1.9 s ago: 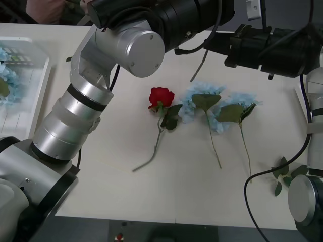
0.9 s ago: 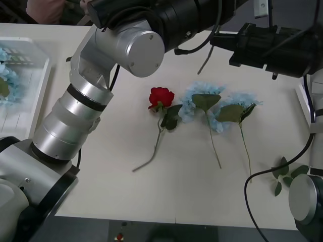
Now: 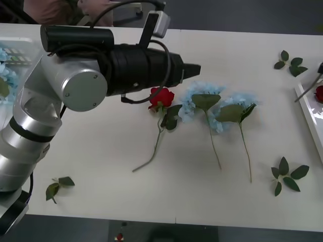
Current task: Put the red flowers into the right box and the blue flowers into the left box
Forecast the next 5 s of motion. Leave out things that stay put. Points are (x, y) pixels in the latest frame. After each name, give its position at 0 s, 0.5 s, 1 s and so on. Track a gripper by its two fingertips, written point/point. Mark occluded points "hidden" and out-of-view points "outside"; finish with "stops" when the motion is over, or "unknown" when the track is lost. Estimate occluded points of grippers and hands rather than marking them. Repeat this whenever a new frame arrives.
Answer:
red rose: (160, 121) (160, 121) (160, 121) (160, 121) (159, 120) (167, 97) (180, 52) (197, 29) (218, 26) (238, 23) (246, 21)
robot's left gripper: (196, 71)/(169, 63) (176, 112)/(151, 106) (170, 116)/(147, 112) (177, 124)/(155, 118) (165, 121)/(163, 120) (168, 107)/(168, 107) (181, 45)/(181, 45) outside outside outside outside
robot's right gripper: outside outside outside outside (305, 98)/outside (253, 116)/(274, 115) (241, 119)/(262, 119) (256, 108)/(271, 97) (250, 97)/(260, 80) (219, 79)/(230, 62) (217, 67)/(227, 50)

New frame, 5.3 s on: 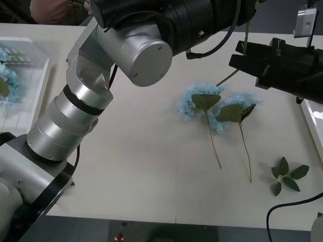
red rose: (246, 21) (247, 21) (249, 21) (254, 22) (296, 42) hidden hidden hidden hidden hidden hidden
robot's left gripper: outside outside outside outside (224, 27)/(192, 24) (184, 92)/(159, 77) (146, 104)/(126, 83) (135, 105)/(122, 80) (151, 99)/(137, 71) (159, 98)/(145, 69) (159, 98)/(145, 69)
robot's right gripper: (231, 56)/(237, 45) (237, 50)/(237, 50) (237, 49)/(237, 49) (239, 49)/(239, 49) (290, 75)/(291, 75) outside outside outside (310, 103)/outside (257, 123)/(277, 117) (243, 135)/(263, 129)

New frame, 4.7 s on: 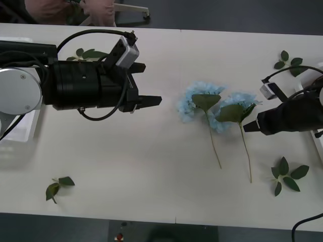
blue hydrangea: (236, 125) (236, 125) (236, 125) (237, 121) (238, 117) (237, 116) (237, 117) (237, 117) (236, 117) (238, 114) (245, 99)
robot's right gripper: (246, 128)/(266, 121) (241, 143)/(261, 136) (240, 141)/(250, 137) (246, 138)/(246, 138) (254, 107)/(254, 107) (257, 95)/(257, 95) (261, 119)/(277, 114) (254, 135)/(276, 127) (241, 138)/(262, 129) (234, 139)/(250, 131) (242, 132)/(242, 132)

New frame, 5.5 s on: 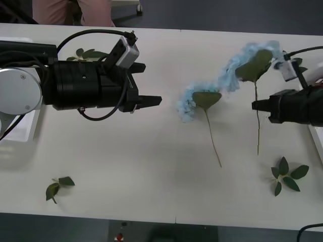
blue hydrangea: (252, 83) (244, 49) (212, 27) (208, 20) (208, 20) (198, 21) (189, 21) (103, 21) (20, 34) hidden (3, 83)
robot's left gripper: (159, 98)/(145, 69) (159, 98)/(145, 69) (174, 108)/(160, 84) (184, 88)/(171, 72) (207, 78)/(199, 72) (210, 78)/(210, 78) (199, 77)/(199, 77) (119, 66)/(119, 66) (10, 95)/(10, 95) outside outside
robot's right gripper: (253, 103)/(254, 103) (238, 75)/(238, 75) (201, 46)/(201, 46) (199, 43)/(199, 43) (199, 43)/(199, 43) (199, 43)/(199, 43) (200, 41)/(199, 44) (200, 41)/(199, 44) (215, 67)/(217, 67) (240, 112)/(256, 114) (231, 120)/(254, 119)

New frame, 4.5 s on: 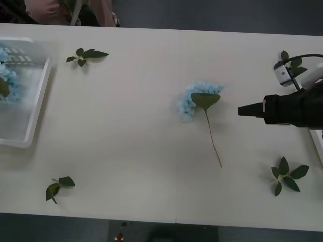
blue hydrangea: (202, 112) (202, 112) (202, 112) (202, 112) (202, 109) (203, 103) (208, 70) (206, 32) (198, 21) (191, 20) (184, 20)
robot's left gripper: outside outside outside (49, 106)/(30, 91) (124, 103)/(106, 83) (136, 131)/(125, 104) (142, 133)/(131, 106) (142, 133)/(131, 106) (146, 132)/(135, 106) (178, 100)/(160, 81) (177, 90)/(168, 82)
robot's right gripper: (240, 112)/(256, 114) (231, 120)/(254, 119) (206, 123)/(228, 119) (204, 128)/(226, 124) (205, 128)/(216, 126) (208, 126)/(208, 126) (208, 93)/(208, 93) (196, 57)/(196, 57) (176, 38)/(176, 38) stops

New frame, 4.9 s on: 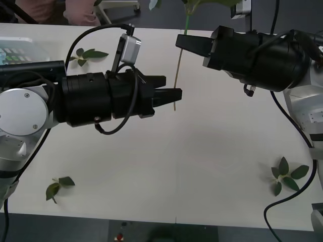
blue hydrangea: (186, 20) (177, 18) (143, 19) (70, 28) (26, 33) hidden hidden (3, 88) stops
robot's left gripper: (179, 92)/(166, 81) (185, 80)/(185, 80) (185, 80)/(185, 80) (113, 88)/(113, 88) (18, 94)/(18, 94) outside outside outside (3, 100)/outside (66, 90)/(46, 80) (96, 107)/(80, 90)
robot's right gripper: (176, 37)/(176, 37) (176, 37)/(176, 37) (176, 35)/(177, 39) (175, 34)/(177, 40) (198, 35)/(200, 38) (277, 71)/(278, 65) (301, 97)/(300, 79) (319, 103)/(320, 75) outside stops

